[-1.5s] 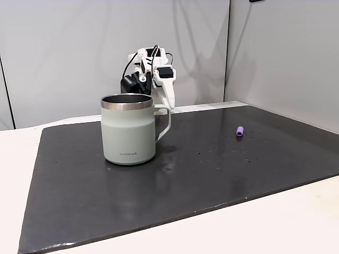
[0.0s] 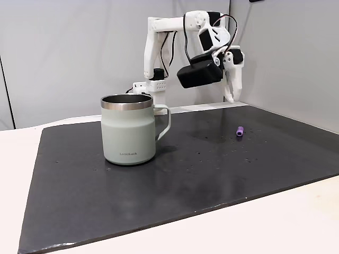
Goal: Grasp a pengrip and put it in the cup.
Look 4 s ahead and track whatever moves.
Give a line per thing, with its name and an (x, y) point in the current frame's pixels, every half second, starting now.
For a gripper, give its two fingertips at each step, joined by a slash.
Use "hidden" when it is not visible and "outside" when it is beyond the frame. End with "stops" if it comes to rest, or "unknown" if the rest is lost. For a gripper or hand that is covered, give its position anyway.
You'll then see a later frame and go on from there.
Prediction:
purple pen grip: (240, 131) (240, 131) (240, 131) (240, 130) (237, 119) (215, 80) (165, 61) hidden hidden
white robot gripper: (232, 103)/(236, 101) (236, 119)/(247, 119) (237, 127)/(250, 129) (236, 131)/(245, 132) (236, 121)/(242, 121) (217, 82)/(222, 82) (164, 65)/(168, 64) (149, 75)/(155, 72) (134, 85)/(141, 81)

